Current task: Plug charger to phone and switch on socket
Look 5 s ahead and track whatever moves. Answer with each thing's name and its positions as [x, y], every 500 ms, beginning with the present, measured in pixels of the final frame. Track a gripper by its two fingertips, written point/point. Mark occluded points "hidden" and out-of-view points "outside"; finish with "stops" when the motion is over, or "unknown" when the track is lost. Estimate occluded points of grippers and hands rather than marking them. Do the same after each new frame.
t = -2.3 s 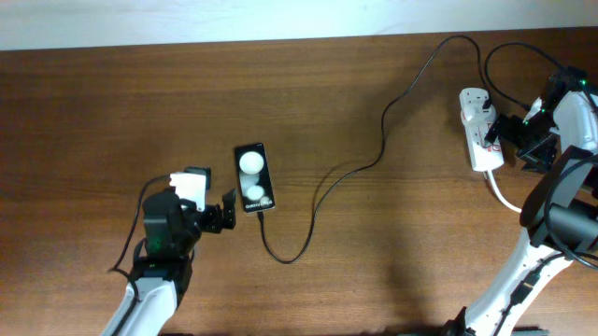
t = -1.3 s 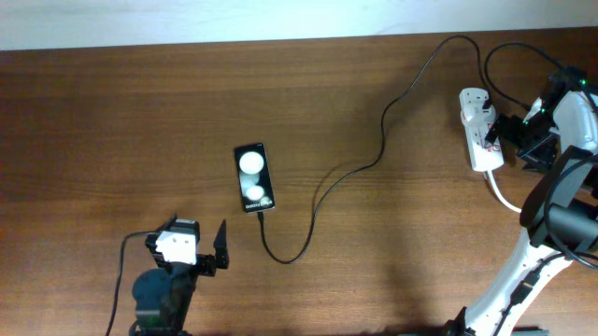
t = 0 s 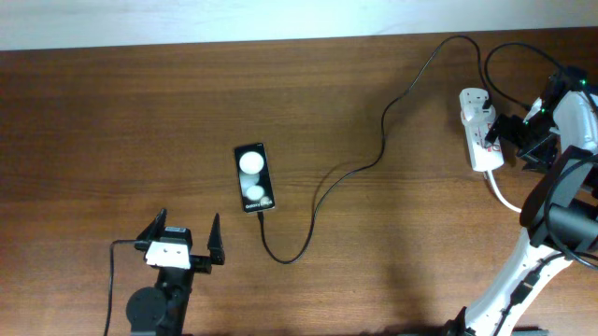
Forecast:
robot's right gripper: [486, 146]/[523, 167] [486, 146]/[523, 167] [486, 146]/[523, 167] [486, 146]/[523, 167] [486, 146]/[523, 167] [519, 108]/[562, 133] [481, 78]/[532, 94] [444, 77]/[496, 86] [432, 170]/[481, 179] [430, 145]/[477, 153] [395, 195]/[435, 191]

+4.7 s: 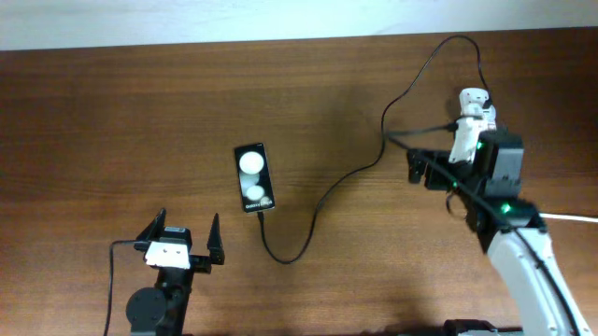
robot's right gripper: [408, 153]/[450, 154] [394, 203]/[433, 199] [394, 222]/[433, 216] [401, 216]/[443, 206] [405, 208]/[453, 197] stops

